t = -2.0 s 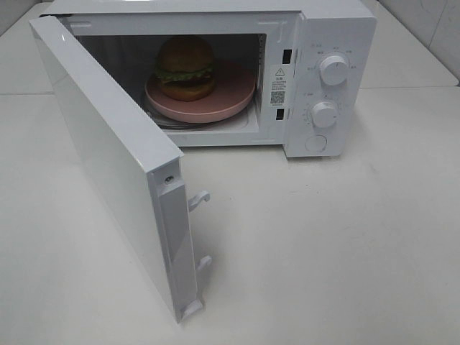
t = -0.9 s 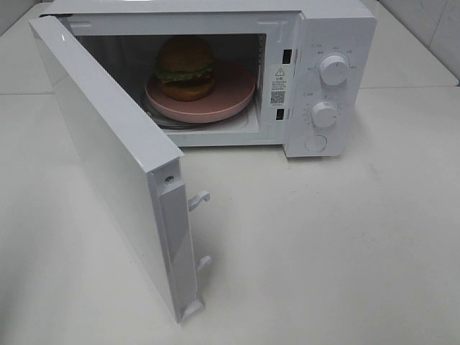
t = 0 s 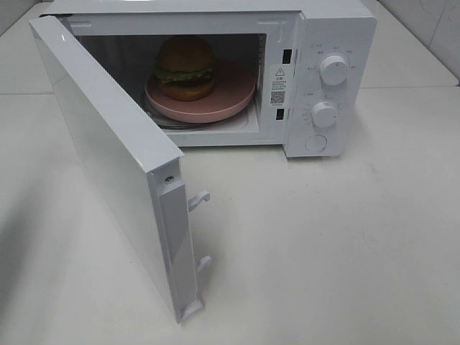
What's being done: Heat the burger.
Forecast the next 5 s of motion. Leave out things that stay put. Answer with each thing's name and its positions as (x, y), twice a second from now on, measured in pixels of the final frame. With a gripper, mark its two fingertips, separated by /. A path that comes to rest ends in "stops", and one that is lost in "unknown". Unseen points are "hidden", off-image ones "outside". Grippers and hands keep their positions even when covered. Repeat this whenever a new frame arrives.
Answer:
white microwave door: (117, 158) (117, 158) (137, 136) (156, 115) (175, 93) (175, 92) stops
left gripper: outside outside outside outside (129, 86)/(132, 91) (174, 84)/(177, 89) (222, 81)/(225, 86) (244, 75)/(247, 79) (245, 57)/(248, 61) (245, 86)/(252, 92) (227, 130)/(237, 137)

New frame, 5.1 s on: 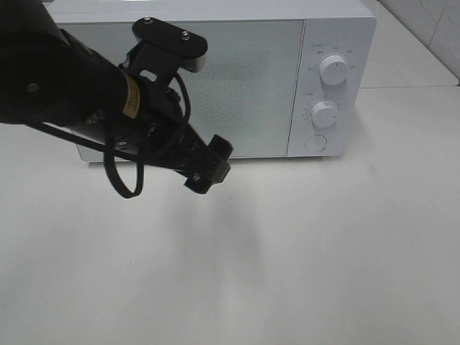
left gripper: (218, 139)/(229, 146) (109, 144)/(120, 150) outside outside outside outside outside outside outside outside outside

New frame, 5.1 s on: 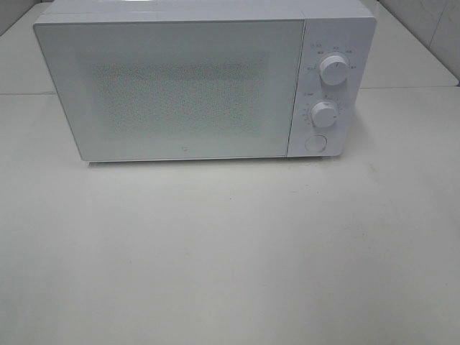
right gripper: outside outside (408, 76)/(446, 70) (393, 94)/(444, 86) (369, 117)/(430, 111) (331, 130)/(389, 127) (309, 120)/(364, 118) (298, 112)/(350, 111) (298, 110)/(343, 110) (307, 112)/(338, 111) (311, 110)/(335, 114)

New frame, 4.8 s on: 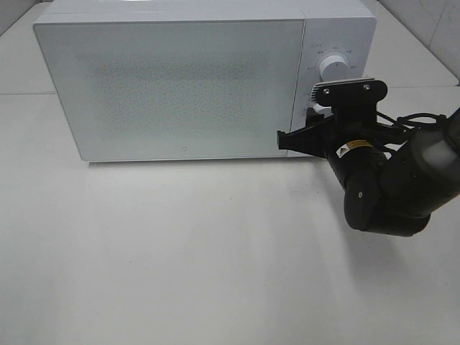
right gripper: (310, 112)/(336, 111) (313, 106)/(335, 118) (317, 104)/(329, 122) (321, 102)/(324, 127) (323, 101)/(321, 129) (320, 100)/(319, 133) (327, 95)/(332, 137) (323, 101)/(335, 131) (305, 117)/(322, 119) (303, 139)/(326, 117) (361, 186)/(399, 153)

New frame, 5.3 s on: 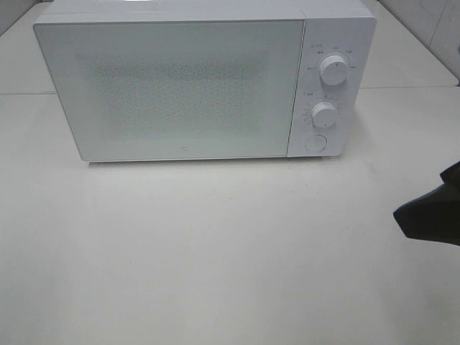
right gripper: (395, 214)/(442, 175) outside outside outside outside outside outside outside (438, 82)/(440, 72) (390, 110)/(393, 100) (321, 124)/(326, 114)

